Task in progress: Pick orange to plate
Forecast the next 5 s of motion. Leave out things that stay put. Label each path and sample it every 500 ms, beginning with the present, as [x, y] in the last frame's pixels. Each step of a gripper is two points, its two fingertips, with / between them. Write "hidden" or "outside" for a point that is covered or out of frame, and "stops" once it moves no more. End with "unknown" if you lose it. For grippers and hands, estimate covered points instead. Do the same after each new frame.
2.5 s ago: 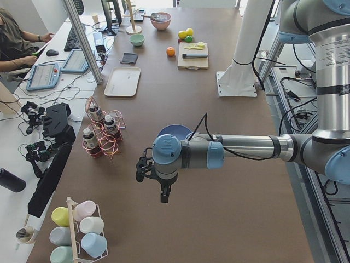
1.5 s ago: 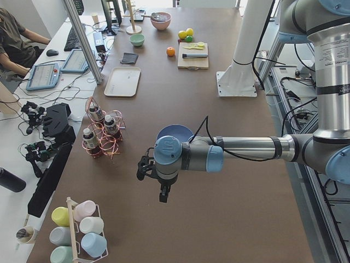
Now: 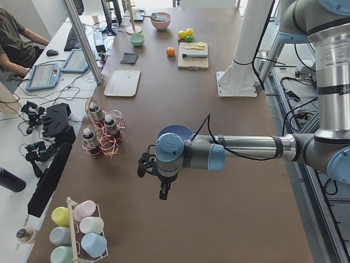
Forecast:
blue plate: [176, 141] [176, 141] [176, 141] [176, 141] [176, 141] [176, 141] [176, 141] [176, 141] [176, 141] [175, 138] [176, 121]
robot's left gripper: [164, 195]/[169, 175] [163, 193]/[169, 173] [161, 194]/[166, 174] [160, 192]/[165, 172] [160, 181]/[164, 162] [162, 166]/[167, 150] [165, 167]/[169, 151] [167, 165]/[170, 150] [167, 163]/[170, 152] [169, 153]/[169, 152] [168, 127]/[168, 126]
robot's right gripper: [176, 4]/outside [176, 4]/outside [176, 4]/outside [176, 4]/outside [176, 5]/[174, 1] [176, 8]/[174, 4] [177, 9]/[174, 6] [178, 10]/[175, 7] [178, 11]/[175, 8] [178, 10]/[174, 7] [175, 12]/[172, 9]

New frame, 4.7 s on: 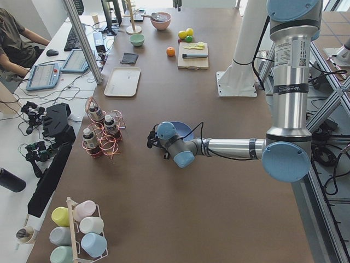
blue plate: [174, 137] [177, 112] [179, 89] [181, 86] [183, 83] [185, 80] stops
orange: [171, 51] [171, 51] [171, 51] [171, 51] [171, 51] [171, 51] [170, 51] [170, 51] [175, 59] [183, 70] [187, 76]
robot's left gripper: [169, 148]/[169, 147] [170, 117]/[170, 116] [179, 98]/[179, 98] [184, 93]/[184, 92] [186, 91]/[186, 91] [185, 91]/[185, 91] [185, 92]/[185, 90] [184, 94]/[184, 85] [174, 101]/[174, 91] [169, 108]/[169, 99] [169, 111]/[170, 102]
robot's right gripper: [177, 10]/[174, 7] [173, 16]/[170, 13] [169, 33]/[168, 29] [171, 44]/[170, 39] [171, 49]/[169, 44] [170, 53]/[168, 47] [169, 54]/[168, 48] [169, 53]/[167, 48] [170, 59]/[169, 55] [183, 74]/[182, 69] [185, 79]/[184, 73]

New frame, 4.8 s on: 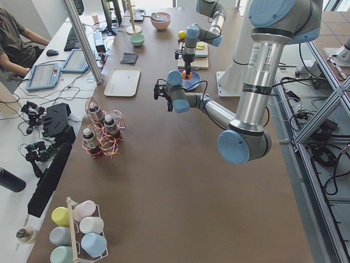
robot's left gripper: [169, 110]/[169, 100] [169, 112]/[170, 102] [169, 112]/[170, 103] [166, 112]/[167, 102] [163, 130]/[165, 118] [162, 164]/[166, 150] [164, 186]/[169, 170] [168, 200]/[173, 178] [168, 201]/[172, 180] [168, 206]/[173, 184] [166, 218]/[171, 196]
robot's right gripper: [185, 77]/[184, 72] [185, 80]/[184, 74] [184, 80]/[184, 74] [175, 72]/[175, 66] [162, 40]/[161, 35] [166, 12]/[163, 8] [172, 1]/outside outside outside stops

